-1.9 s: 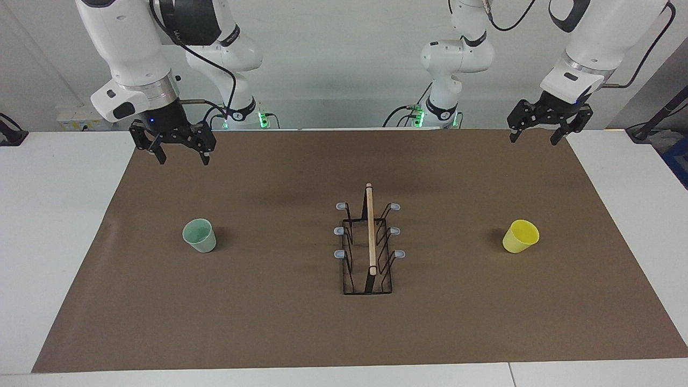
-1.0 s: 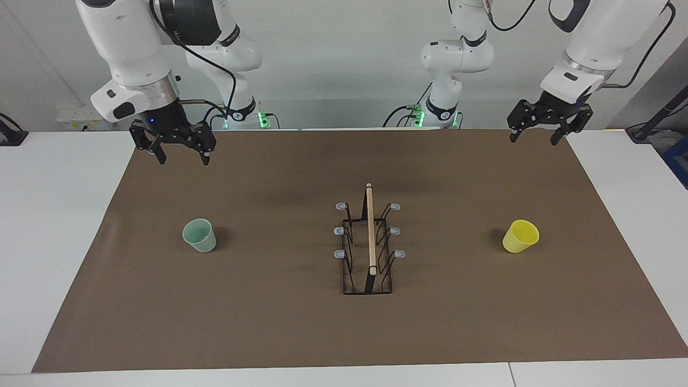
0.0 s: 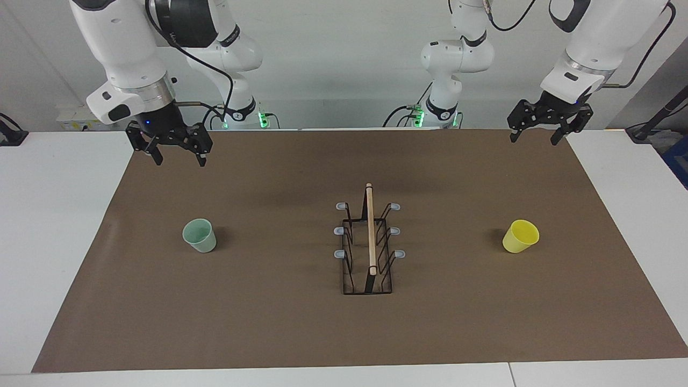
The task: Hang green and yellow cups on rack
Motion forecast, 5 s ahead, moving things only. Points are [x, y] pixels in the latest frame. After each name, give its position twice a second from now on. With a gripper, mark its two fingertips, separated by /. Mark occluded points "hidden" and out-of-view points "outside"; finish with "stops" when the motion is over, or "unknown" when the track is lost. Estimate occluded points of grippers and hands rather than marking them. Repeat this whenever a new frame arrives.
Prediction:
robot's left gripper: [515, 139]/[553, 141] [515, 143]/[552, 145] [510, 157]/[546, 159] [527, 192]/[555, 190] [546, 219]/[560, 208] [563, 250]/[558, 228] [572, 260]/[554, 233] [559, 256]/[542, 229] [548, 255]/[529, 229] [540, 249]/[522, 224] [532, 255]/[512, 231]
robot's right gripper: [155, 162]/[195, 163] [143, 165]/[185, 166] [132, 172]/[175, 165] [133, 174]/[169, 159] [128, 187]/[146, 162] [163, 214]/[168, 186] [180, 234]/[182, 206] [216, 241]/[215, 215] [219, 245]/[219, 220] [217, 246]/[216, 222] [210, 251]/[207, 227]

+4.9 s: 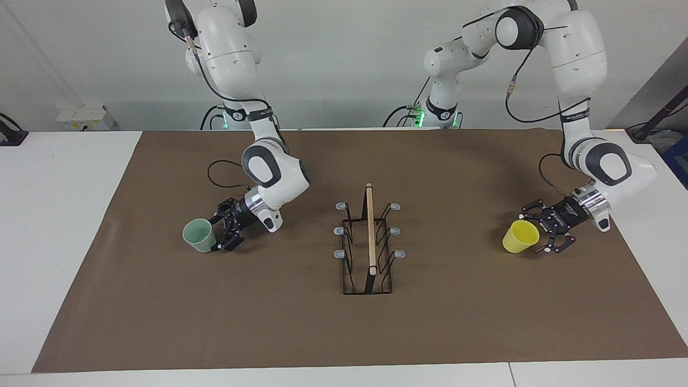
green cup: [200, 235] [197, 236] [191, 237] [190, 234] [187, 222] [215, 218] [231, 218] [271, 206] [310, 191] [333, 179] [337, 178]
yellow cup: [520, 236] [523, 236] [528, 234] [509, 220] [484, 213] [462, 209] [452, 211] [437, 210] [418, 207] [406, 202] [392, 213]
robot's left gripper: [533, 254]/[513, 229] [524, 258]/[508, 238] [530, 254]/[514, 236] [511, 237]/[501, 220] [485, 230]/[485, 215] [459, 225]/[470, 212] [433, 223]/[451, 211] [431, 224]/[450, 212] [411, 220]/[431, 210] [400, 216]/[419, 206] [388, 210]/[414, 196]
robot's right gripper: [212, 250]/[208, 226] [196, 258]/[192, 234] [191, 256]/[188, 240] [192, 254]/[190, 238] [185, 242]/[189, 225] [215, 237]/[224, 222] [241, 237]/[256, 223] [288, 224]/[304, 207] [314, 212]/[328, 193] [338, 195]/[352, 175] [344, 193]/[358, 174]

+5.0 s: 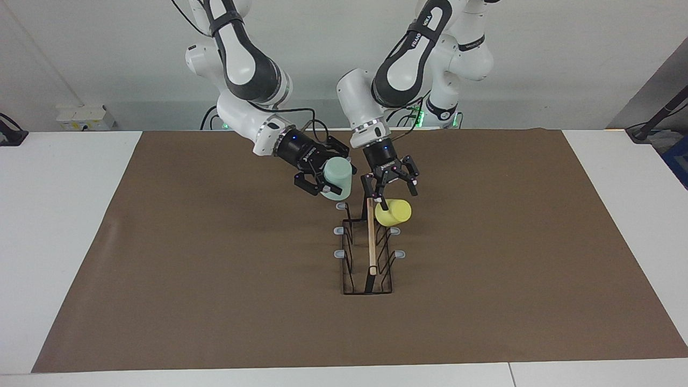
green cup: [337, 178] [343, 186] [346, 189] [345, 200] [343, 209] stops
robot's left gripper: [388, 210]/[414, 196] [405, 205]/[434, 190] [453, 199]/[485, 184] [490, 196]/[528, 189] [538, 183]/[578, 180] [551, 169]/[590, 168] [542, 160]/[580, 159] [530, 157]/[567, 157] [520, 152]/[557, 153] [520, 153]/[557, 154] [511, 152]/[549, 154]
robot's right gripper: [344, 193]/[358, 174] [350, 199]/[363, 181] [353, 201]/[365, 183] [354, 209]/[365, 192] [348, 220]/[359, 203] [343, 225]/[359, 201] [347, 208]/[367, 184] [335, 192]/[357, 170] [310, 194]/[331, 177] [263, 204]/[278, 182] [217, 200]/[229, 174]

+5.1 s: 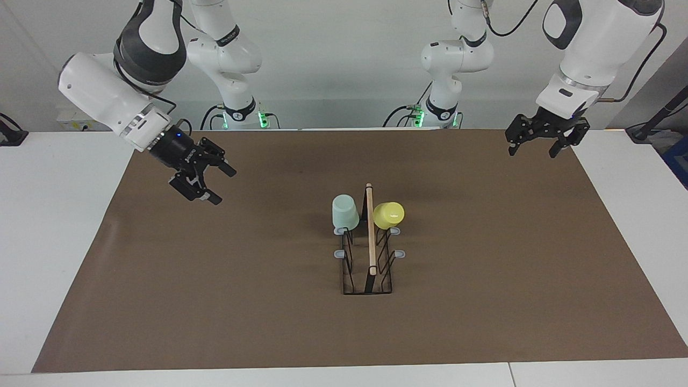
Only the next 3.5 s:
robot's right gripper: [211, 196]/[223, 170] [194, 191]/[215, 163] [176, 169]/[207, 151] [180, 146]/[215, 134] [172, 156]/[209, 146] [168, 154]/[206, 152] stops

